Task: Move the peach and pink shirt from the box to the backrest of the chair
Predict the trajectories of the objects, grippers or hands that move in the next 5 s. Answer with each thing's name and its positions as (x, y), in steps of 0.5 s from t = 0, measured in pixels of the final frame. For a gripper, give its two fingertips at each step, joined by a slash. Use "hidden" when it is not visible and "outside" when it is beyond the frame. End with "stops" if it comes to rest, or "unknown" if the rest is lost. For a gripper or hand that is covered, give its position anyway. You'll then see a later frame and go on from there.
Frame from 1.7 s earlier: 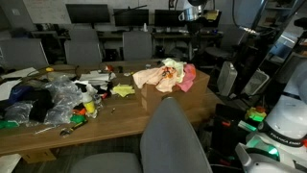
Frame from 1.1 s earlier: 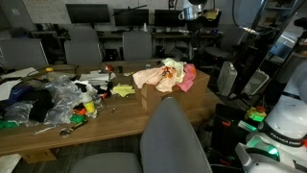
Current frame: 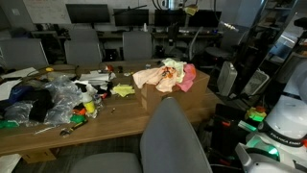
peach printed shirt: (158, 78) (158, 78) (158, 78) (158, 78) (158, 78) (158, 78) (158, 78) (158, 78) (158, 79) (158, 75) (157, 71)
gripper: (175, 40)/(172, 46) (163, 48)/(160, 52) (160, 55)/(155, 60) (159, 63)/(152, 67) (161, 68)/(154, 73) (164, 69)/(157, 75) (165, 71)/(158, 77) (166, 73)/(159, 79) (167, 76)/(161, 81) (166, 77)/(164, 78) (163, 64)/(163, 64)

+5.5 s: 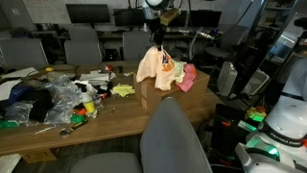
peach printed shirt: (157, 67) (156, 65) (160, 66) (166, 68) (168, 73) (168, 82) (177, 94) (183, 104) (178, 109) (173, 110) (171, 111)
gripper: (161, 50)/(161, 50) (161, 42)/(160, 43) (166, 40)/(166, 41) (169, 39)/(170, 40) (172, 42)/(173, 42) (172, 51)/(173, 51) (184, 60)/(186, 61) (190, 70)/(192, 70) (182, 75)/(184, 76) (176, 80)/(178, 81) (176, 84)/(177, 85)

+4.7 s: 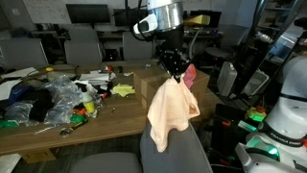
peach printed shirt: (172, 110) (171, 112) (171, 114) (166, 120) stops
gripper: (176, 82)/(177, 82) (176, 86)/(177, 87) (175, 86)/(178, 89) (171, 81)/(179, 90) (163, 67)/(167, 78) (161, 41)/(158, 50) (168, 37)/(160, 43) (172, 46)/(162, 49) (179, 53)/(167, 53) (185, 57)/(172, 57) (191, 64)/(178, 65)

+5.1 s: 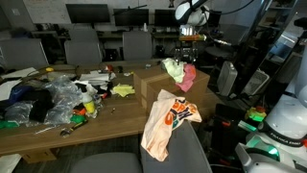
gripper: (192, 65)/(179, 65) (199, 68)/(186, 68) (199, 71)/(186, 71) (201, 73)/(188, 72) (201, 69)/(189, 69) (197, 67)/(185, 68) (200, 70)/(188, 71) (200, 74)/(188, 75) (200, 75)/(188, 75) (198, 76)/(190, 76) (192, 76)/(191, 76)

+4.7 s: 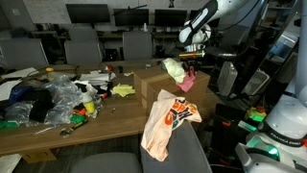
pink shirt with orange print: (186, 79) (187, 78) (188, 76) (193, 66) (198, 59) (197, 63) (193, 65) (187, 65) (182, 67) (178, 72) (182, 81)
gripper: (195, 76)/(190, 76) (192, 76)/(192, 76) (192, 68)/(191, 68) (196, 47)/(195, 47) (199, 40)/(199, 40) (194, 45)/(194, 45) (192, 46)/(192, 47) (190, 44)/(190, 45) (189, 43)/(189, 44) (188, 46)/(189, 46) (196, 56)/(197, 56)

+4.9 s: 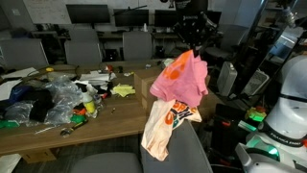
pink shirt with orange print: (181, 80) (190, 87) (198, 94) (205, 103) (209, 117) (201, 120) (192, 121) (189, 122) (186, 122) (184, 122) (184, 121)
gripper: (194, 55)/(195, 55) (204, 56)/(205, 56) (211, 57)/(212, 56) (216, 69)/(217, 68) (216, 81)/(218, 80) (205, 85)/(207, 85) (195, 89)/(196, 89) (192, 91)/(193, 91) (191, 91)/(192, 91) (186, 91)/(187, 92) (185, 89)/(185, 90)

